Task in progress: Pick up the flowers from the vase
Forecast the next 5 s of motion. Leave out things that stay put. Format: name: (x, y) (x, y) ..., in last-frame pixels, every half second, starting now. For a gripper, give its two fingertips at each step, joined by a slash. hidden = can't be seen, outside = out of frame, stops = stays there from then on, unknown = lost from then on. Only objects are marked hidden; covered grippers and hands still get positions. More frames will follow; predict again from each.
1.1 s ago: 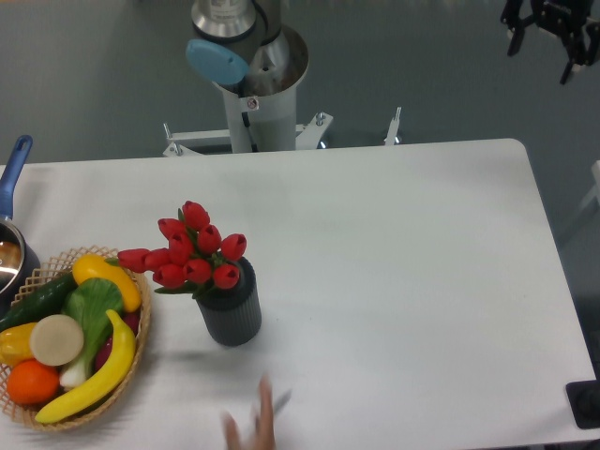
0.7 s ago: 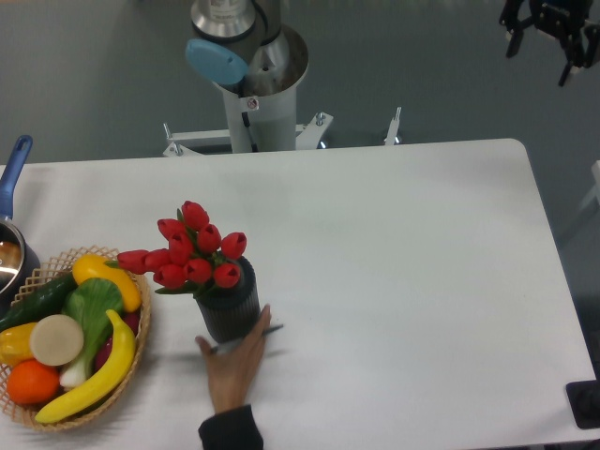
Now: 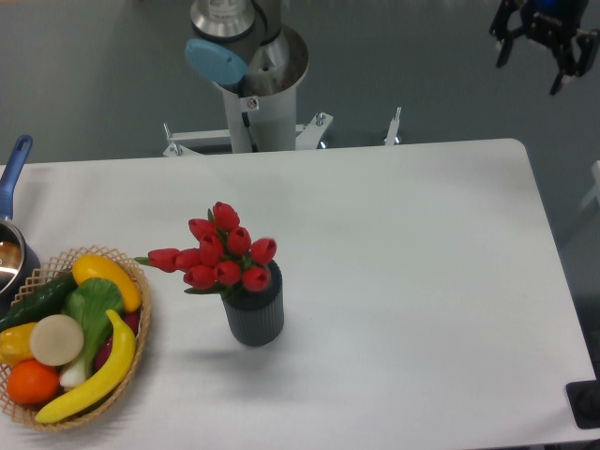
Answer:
gripper: (552, 88)/(501, 64) (521, 139)/(463, 120) (479, 197)/(420, 174) (406, 239)/(353, 210) (348, 256)/(302, 221) (296, 268)/(257, 229) (268, 275)/(233, 232) (259, 280)/(225, 236) (252, 287)/(220, 242) (246, 288)/(218, 248) (238, 284)/(220, 258)

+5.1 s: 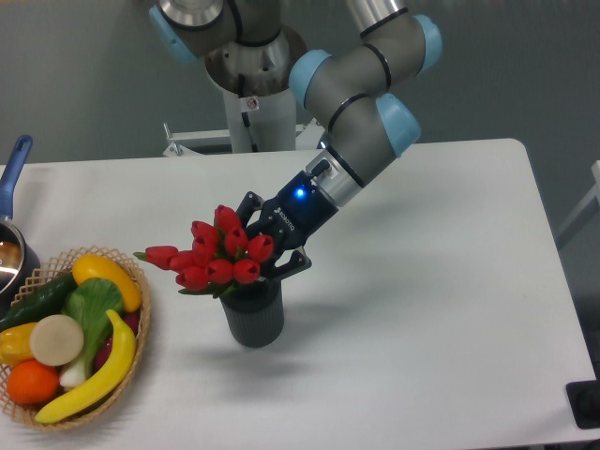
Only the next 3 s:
red tulip bouquet: (217, 258) (221, 247) (220, 231) (211, 205) (207, 174) (243, 146) (405, 135)
gripper: (238, 284)/(220, 259) (243, 282)/(223, 256) (243, 263)/(221, 238) (229, 242)/(206, 215) (217, 212)/(193, 186) (247, 189)/(217, 162) (431, 177)/(393, 160)

